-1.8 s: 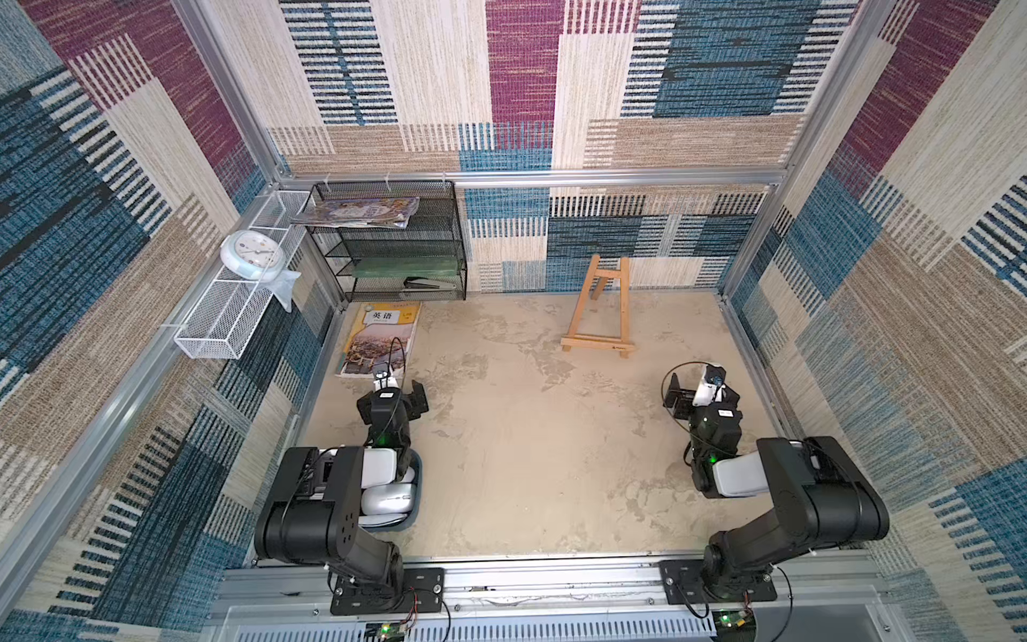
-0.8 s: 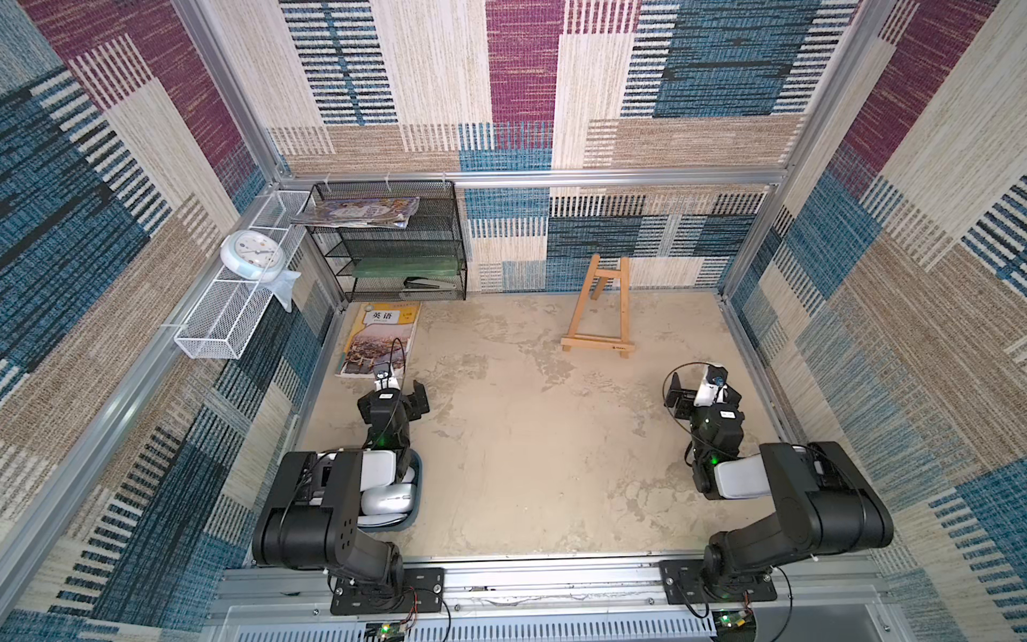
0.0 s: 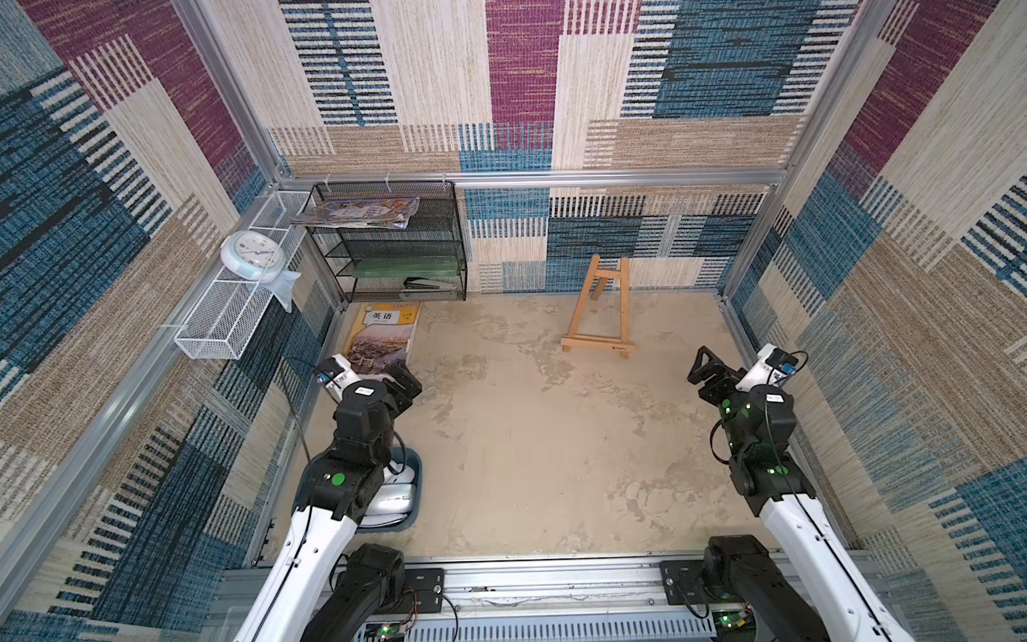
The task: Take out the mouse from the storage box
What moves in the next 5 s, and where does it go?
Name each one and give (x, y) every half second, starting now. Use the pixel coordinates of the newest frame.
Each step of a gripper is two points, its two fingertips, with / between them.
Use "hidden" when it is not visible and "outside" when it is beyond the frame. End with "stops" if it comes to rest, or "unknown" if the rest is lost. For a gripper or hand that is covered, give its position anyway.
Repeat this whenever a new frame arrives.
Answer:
teal storage box: (358, 490) (358, 490) (358, 490) (381, 483) (449, 466) (481, 460) (485, 457) (487, 456) (501, 449) (510, 445) (514, 436)
silver mouse: (387, 499) (387, 499) (387, 499) (408, 492) (472, 474) (507, 469) (510, 469) (511, 468) (526, 458) (536, 453) (537, 446)
white mouse: hidden hidden hidden hidden hidden (496, 441) (495, 441) (495, 441) (505, 436) (512, 430) (514, 423)
silver mouse: (379, 517) (379, 517) (379, 517) (400, 509) (464, 491) (499, 484) (502, 483) (504, 483) (522, 474) (533, 469) (535, 459)
robot's left gripper: (364, 392)/(400, 362) (385, 454)/(423, 424) (404, 480)/(441, 450) (431, 466)/(470, 442) (505, 450)/(544, 434) (503, 422)/(545, 416) (409, 452)/(447, 428) (428, 461)/(459, 433) (447, 465)/(477, 437) (447, 456)/(479, 431) (459, 449)/(491, 425)
robot's right gripper: (702, 348)/(738, 368) (661, 370)/(692, 390) (622, 382)/(653, 396) (610, 386)/(642, 399) (617, 387)/(651, 402) (618, 391)/(651, 408) (559, 418)/(592, 426) (515, 446)/(547, 448) (519, 431)/(552, 437) (537, 430)/(570, 438) (531, 436)/(561, 442)

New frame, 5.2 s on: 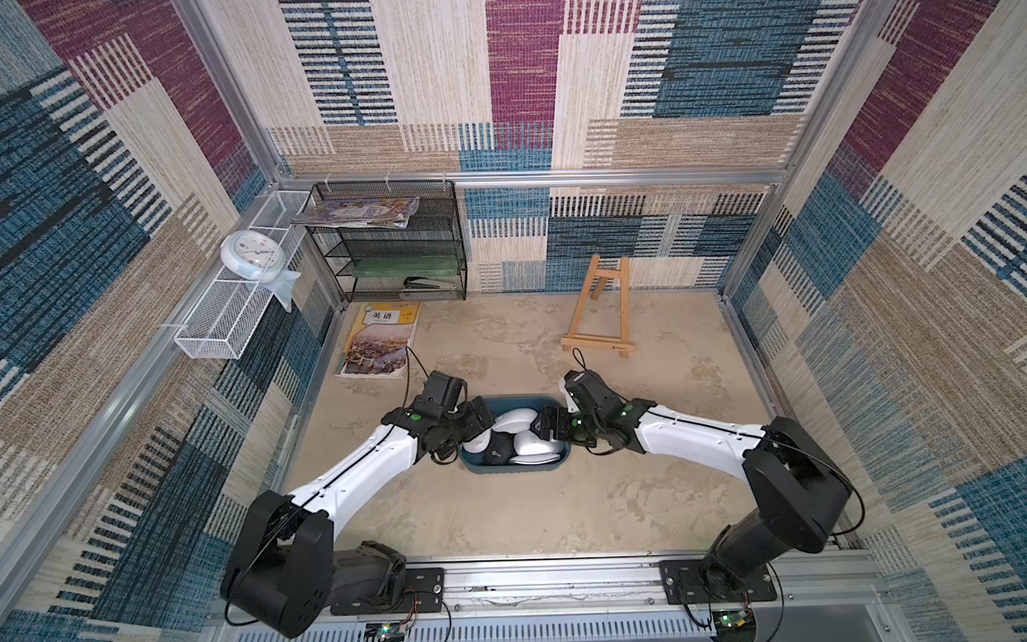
teal storage box: (515, 433) (522, 396) (523, 392) (523, 392) (525, 384) stops
silver mouse: (538, 443) (542, 404) (544, 400) (544, 398) (547, 390) stops
white mouse: (515, 421) (520, 385) (522, 380) (523, 379) (523, 372) (523, 372) (523, 372) (523, 372) (523, 372) hidden hidden
silver mouse: (536, 456) (542, 417) (544, 411) (544, 409) (546, 401) stops
robot's left gripper: (462, 441)/(495, 417) (475, 399)/(508, 380) (475, 397)/(507, 376) (477, 399)/(509, 378) (479, 389)/(511, 370) (449, 387)/(485, 369) (504, 364)/(542, 367) (532, 368)/(562, 387) (538, 377)/(562, 397) stops
robot's right gripper: (529, 427)/(560, 433) (531, 395)/(564, 398) (534, 388)/(568, 391) (538, 395)/(572, 398) (538, 379)/(572, 382) (570, 388)/(607, 390) (592, 386)/(631, 385) (605, 397)/(644, 394) (602, 399)/(640, 396) stops

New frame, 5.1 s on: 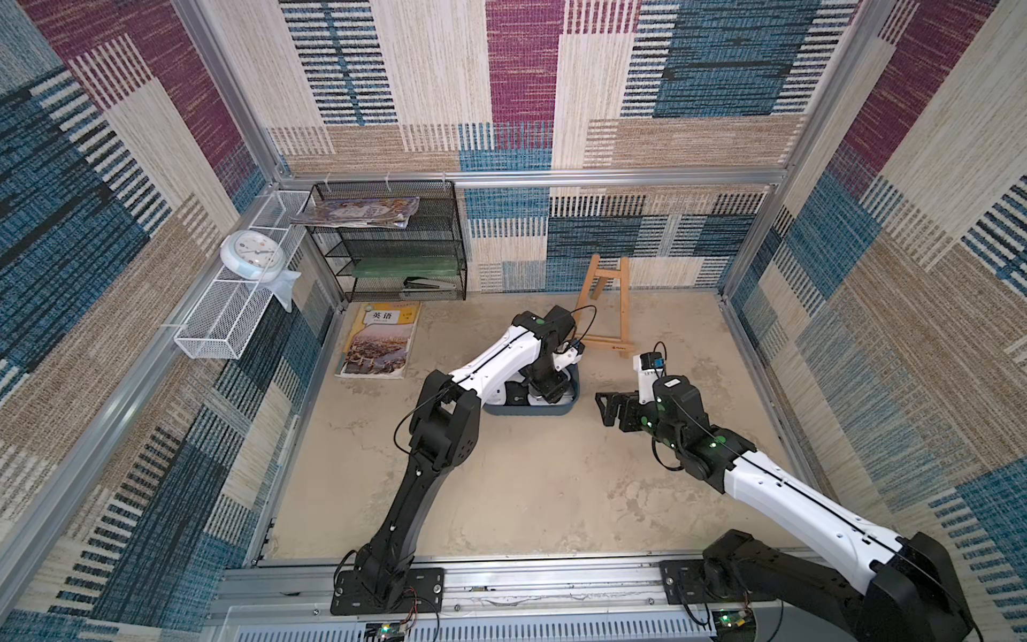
silver mouse: (547, 388) (547, 388) (543, 385) (535, 379) (477, 401) (456, 420) stops
robot's left gripper: (539, 382)/(558, 402) (540, 386)/(562, 405) (539, 379)/(557, 393) (528, 372)/(549, 386) (468, 394)/(494, 397) (443, 425)/(468, 418) (444, 431)/(473, 422) (422, 435)/(459, 422) (414, 427)/(450, 412) (410, 424)/(447, 408) (401, 429)/(438, 411)
robot's right gripper: (597, 395)/(634, 393) (599, 397)/(636, 396) (601, 401)/(639, 400) (600, 397)/(637, 398) (598, 395)/(636, 397) (592, 395)/(628, 400) (582, 391)/(618, 396) (557, 382)/(594, 381) (527, 381)/(561, 370) (525, 379)/(552, 361) (514, 379)/(537, 360)

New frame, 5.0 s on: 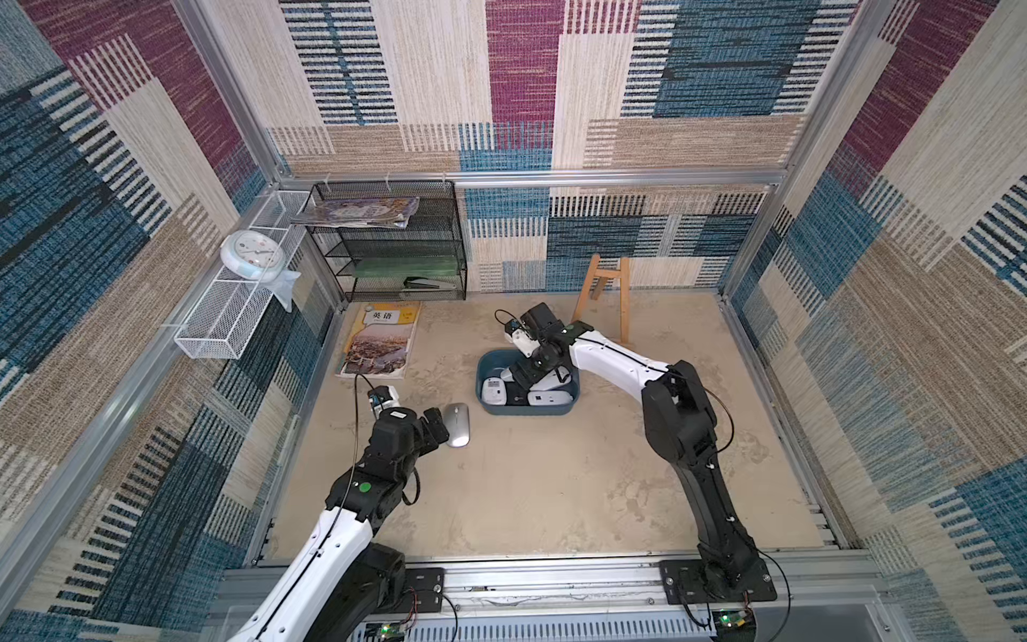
robot's left gripper: (401, 429)/(438, 411) (399, 431)/(436, 413) (399, 433)/(437, 415) (391, 433)/(429, 414) (383, 436)/(422, 415) (383, 436)/(422, 414) (386, 436)/(425, 415) (382, 435)/(422, 413) (364, 444)/(403, 418) (356, 451)/(394, 422) (352, 452)/(391, 423)
robot's right gripper: (514, 379)/(537, 360) (511, 388)/(529, 370) (511, 382)/(530, 364) (507, 378)/(524, 354) (504, 383)/(518, 360) (503, 376)/(510, 362) (508, 373)/(513, 361) (510, 368)/(517, 357) (501, 413)/(508, 400) (505, 448)/(513, 436) (509, 447)/(517, 436)

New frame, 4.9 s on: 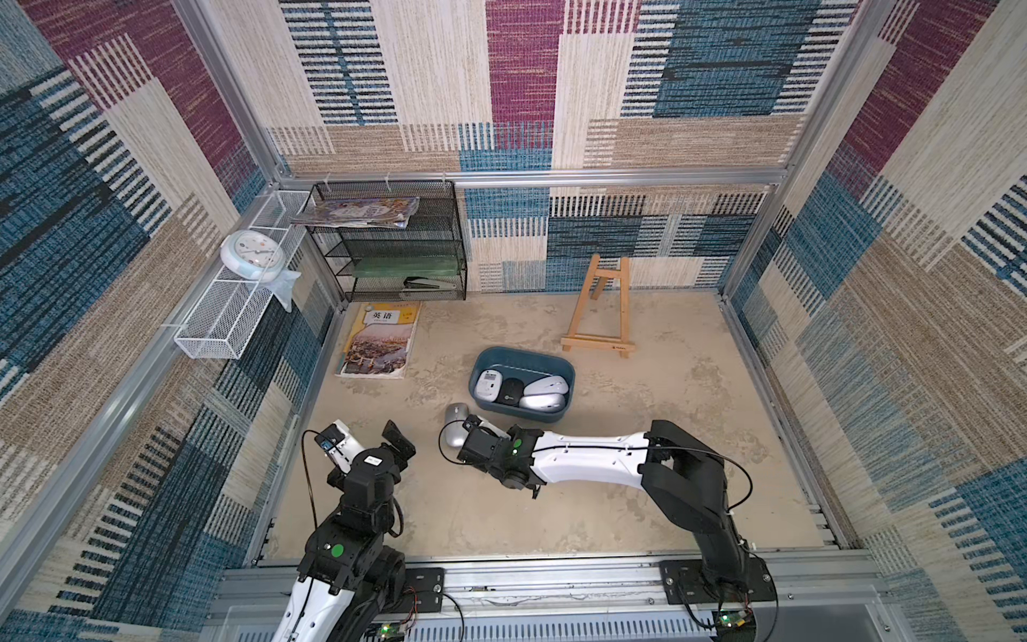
robot's left gripper: (353, 452)/(392, 423) (352, 453)/(390, 424) (351, 454)/(390, 424) (367, 450)/(405, 423) (433, 418)/(469, 398) (497, 393)/(534, 389) (523, 386)/(555, 397) (526, 393)/(553, 408) (533, 398)/(553, 410) (539, 404)/(551, 410) (538, 392)/(547, 397)
robot's right gripper: (509, 448)/(517, 436) (506, 450)/(516, 435) (489, 461)/(503, 441) (502, 429)/(523, 410) (547, 405)/(574, 391) (576, 404)/(604, 395) (583, 407)/(612, 399) stops

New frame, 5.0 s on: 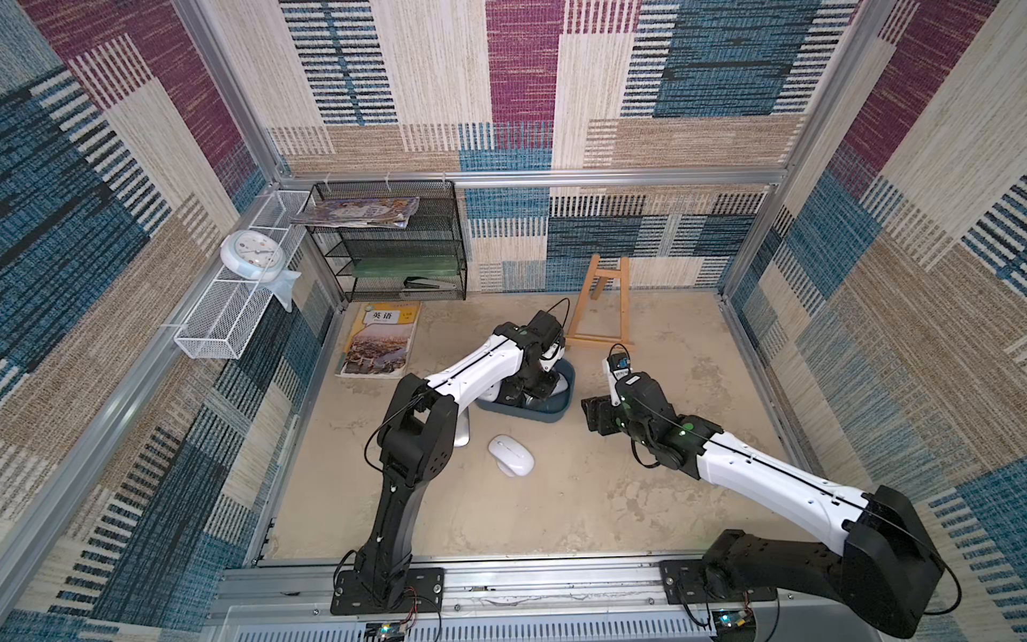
silver mouse: (541, 390) (539, 382) (528, 396) (506, 444) (476, 490) (475, 490) stops
robot's left gripper: (538, 392)/(547, 397) (536, 387)/(547, 390) (530, 402)/(541, 402) (506, 456)/(516, 454) (474, 501)/(484, 496) (475, 497)/(483, 490) (454, 494)/(476, 478) (409, 482)/(447, 459) (382, 465)/(425, 444) stops
robot's right gripper: (583, 402)/(613, 396) (587, 398)/(617, 393) (605, 393)/(638, 391) (608, 400)/(640, 400) (595, 400)/(626, 399) (592, 402)/(623, 400) (587, 396)/(617, 394) (580, 377)/(612, 375) (551, 369)/(581, 366) (532, 383)/(558, 367) (522, 382)/(554, 386)

